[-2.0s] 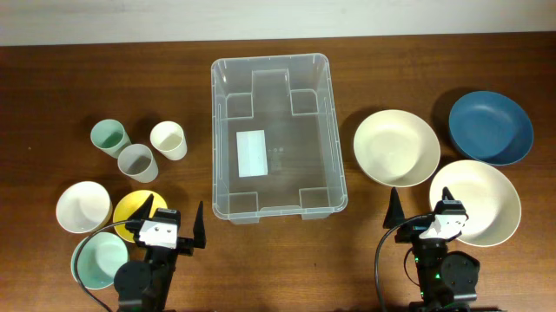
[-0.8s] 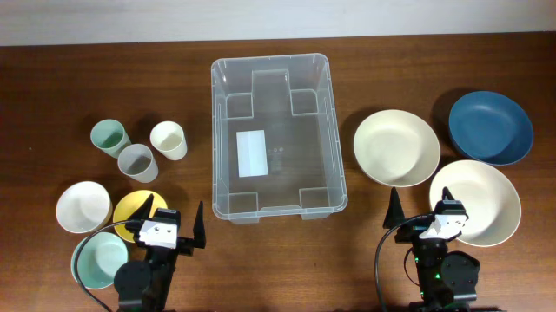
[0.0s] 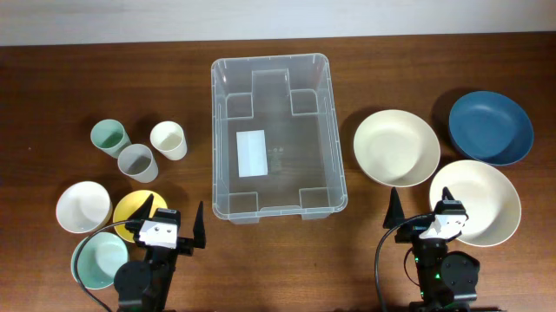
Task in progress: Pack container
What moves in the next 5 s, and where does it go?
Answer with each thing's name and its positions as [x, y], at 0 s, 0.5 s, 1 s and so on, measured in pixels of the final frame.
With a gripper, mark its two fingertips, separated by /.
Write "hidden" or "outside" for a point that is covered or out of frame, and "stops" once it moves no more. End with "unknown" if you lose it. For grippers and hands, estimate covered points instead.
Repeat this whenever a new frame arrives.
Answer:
large cream bowl: [396, 148] [396, 148] [396, 148] [396, 148] [396, 148] [396, 148] [396, 148] [394, 148] [391, 143] [392, 129] [392, 115]
robot's left gripper: [154, 196]/[200, 202] [154, 195]/[200, 202] [152, 198]/[199, 202] [134, 160]/[185, 162] [132, 149]/[183, 149] stops
robot's right gripper: [394, 189]/[440, 190] [393, 189]/[439, 189] [387, 191]/[429, 194] [393, 142]/[438, 149] [419, 124]/[463, 137] [416, 133]/[454, 145] [404, 136]/[439, 149] [409, 138]/[429, 146] [409, 144]/[428, 152] [416, 149]/[420, 150] [421, 140]/[421, 140]

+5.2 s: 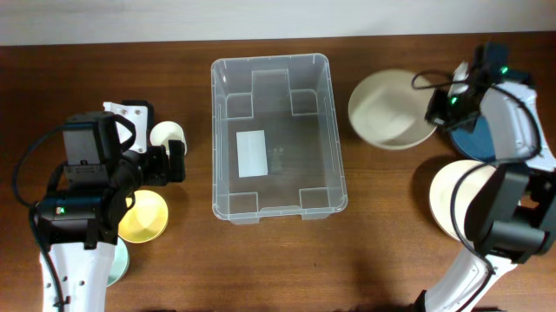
large cream bowl: [393, 109] [333, 70] [273, 94] [271, 114] [276, 126] [281, 136] stops
robot's right gripper: [431, 118]/[431, 118] [374, 57]/[374, 57] [305, 84]/[305, 84] [299, 99]/[306, 97] [312, 78]/[330, 75] [439, 75]/[471, 81] [441, 112]/[469, 118] [448, 125]/[464, 129] [457, 126]/[457, 126] [465, 94]/[465, 94] [457, 62]/[464, 63]

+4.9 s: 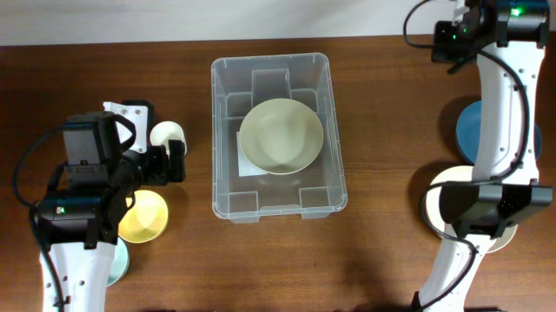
large blue bowl: [499, 135] [499, 135] [500, 136] [501, 136] [507, 138] [480, 97] [392, 53] [296, 94] [282, 126] [280, 133] [280, 133]
robot's right gripper: [452, 52]/[452, 52] [444, 103]/[485, 115] [433, 123]/[467, 135] [455, 130]/[466, 134] [467, 133]/[467, 133] [457, 79]/[457, 79] [318, 72]/[319, 72] [262, 131]/[262, 131] [252, 148]/[259, 136] [276, 174]/[276, 174] [288, 185]/[288, 185]

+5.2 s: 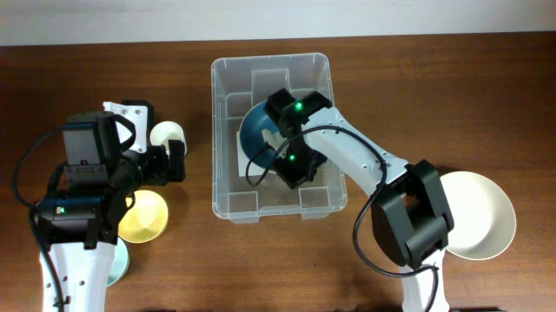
large cream bowl: [281, 136] [278, 128] [276, 123] stops
large blue bowl: [281, 133] [278, 125] [276, 120] stops
large cream bowl: [469, 215] [469, 215] [469, 215] [469, 215] [469, 215] [469, 215] [469, 215] [471, 218] [475, 214] [454, 169] [346, 93]
robot's right gripper: [294, 185]/[294, 185] [287, 162]/[287, 162] [292, 147]/[292, 147] [406, 103]/[445, 123] [448, 146]/[475, 177] [436, 164]/[457, 193] [433, 175]/[450, 199] [440, 187]/[444, 194] [447, 191]/[447, 191] [428, 120]/[428, 120] [310, 89]/[310, 89]

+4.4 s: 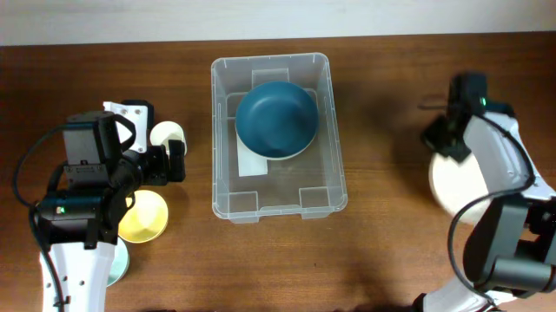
large cream bowl: [476, 185] [368, 108] [294, 72] [272, 96] [278, 120] stops
robot's right gripper: [438, 144]/[438, 144] [335, 80]/[335, 80] [265, 116]/[265, 116] [259, 133]/[259, 130] [261, 137]/[262, 131] [350, 81]/[361, 79] [317, 101]/[317, 101] [311, 123]/[311, 123] [316, 128]/[316, 128] stops

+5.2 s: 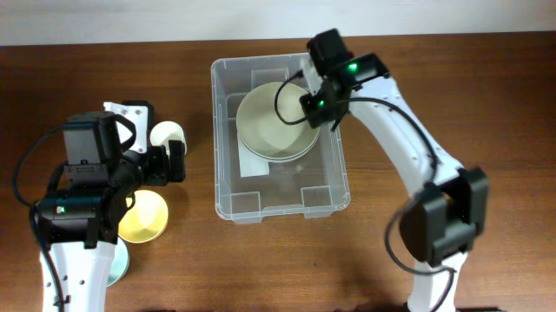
green cup: hidden hidden hidden [110, 138] [110, 138] [111, 138] [133, 129] [170, 113] [207, 98] [297, 127] [322, 162]
robot's left gripper: [132, 148]/[183, 148] [132, 148]/[183, 148] [129, 159]/[180, 157] [80, 139]/[133, 124] [60, 143]/[100, 120] [82, 152]/[108, 136] [97, 146]/[98, 145] [89, 121]/[89, 121] [194, 104]/[194, 104] [280, 125]/[281, 125] [307, 159]/[307, 159]
robot's right gripper: [316, 113]/[316, 113] [347, 74]/[391, 73] [429, 99]/[480, 115] [426, 170]/[478, 187] [418, 185]/[468, 200] stops

